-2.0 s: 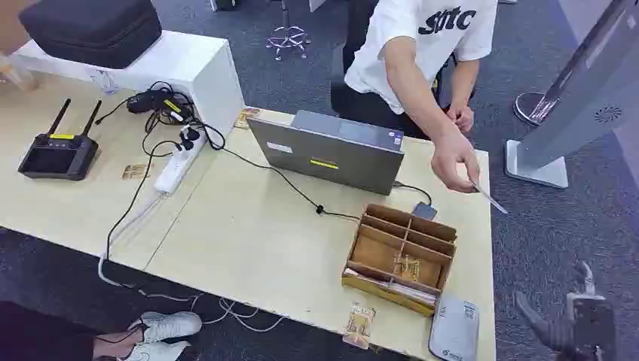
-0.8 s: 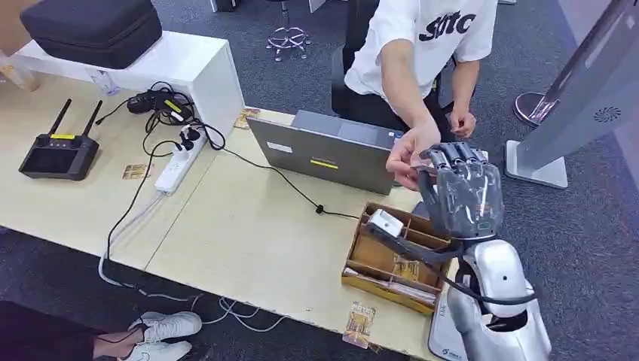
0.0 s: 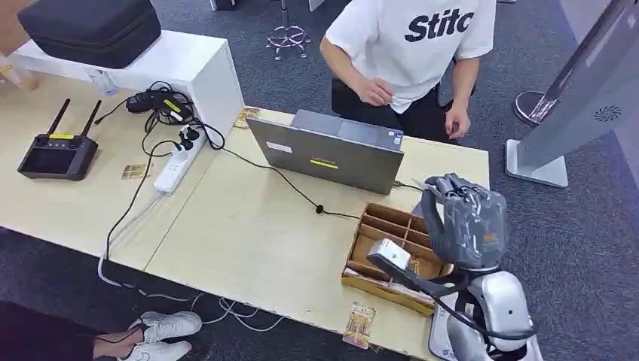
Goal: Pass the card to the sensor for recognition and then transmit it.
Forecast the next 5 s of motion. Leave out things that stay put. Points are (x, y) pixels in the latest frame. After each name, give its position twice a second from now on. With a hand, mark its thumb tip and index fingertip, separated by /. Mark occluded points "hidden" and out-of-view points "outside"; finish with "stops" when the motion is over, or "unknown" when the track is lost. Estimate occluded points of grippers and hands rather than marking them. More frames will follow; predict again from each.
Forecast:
gray card: (428, 188) (486, 247) (477, 276) (468, 305) (466, 304) (475, 259) (446, 201) (383, 160) (317, 136) (251, 112) (253, 116)
five-fingered robot hand: (426, 193)/(430, 182) (483, 254)/(489, 243) (476, 283)/(478, 272) (469, 312)/(467, 301) (467, 310)/(465, 299) (474, 263)/(478, 251) (437, 205)/(447, 189) (395, 210)/(407, 179) (369, 261)/(378, 212) (342, 312)/(350, 244) (348, 318)/(350, 254)
human hand on the left: (392, 96)/(386, 102) (361, 107)/(357, 115) (359, 107)/(355, 115) (356, 107)/(353, 115) (376, 125)/(368, 135) (428, 167)/(410, 182) (427, 173)/(423, 191) (376, 153)/(379, 167) (316, 133)/(311, 140) (256, 113)/(244, 113) (252, 115)/(241, 121)
human hand on the right: (448, 131)/(451, 138) (419, 125)/(417, 132) (413, 127)/(415, 134) (407, 129)/(412, 137) (408, 129)/(414, 137) (419, 126)/(424, 134) (417, 129)/(422, 137) (411, 132)/(416, 140) stops

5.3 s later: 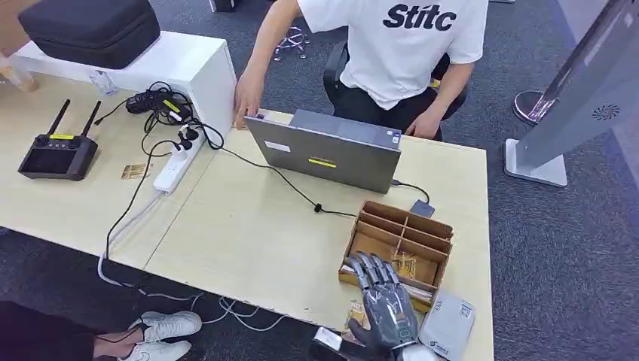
yellow printed card: hidden hidden hidden hidden hidden hidden hidden (374, 216) (360, 193) (312, 158) (258, 122)
five-fingered robot hand: (351, 322)/(349, 259) (360, 313)/(360, 251) (360, 310)/(362, 249) (361, 304)/(362, 252) (363, 293)/(363, 259) (364, 282)/(363, 266) (365, 273)/(366, 258) (371, 231)/(371, 217) (363, 192)/(365, 177) (408, 178)/(442, 147) (467, 168)/(541, 118)
human hand on the left: (251, 117)/(240, 127) (250, 115)/(237, 126) (250, 115)/(237, 125) (250, 115)/(238, 125) (251, 115)/(238, 125) (252, 115)/(238, 125) (251, 115)/(237, 125) (279, 101)/(268, 107) (345, 151)/(310, 176) (322, 140)/(292, 161) (273, 109)/(259, 120)

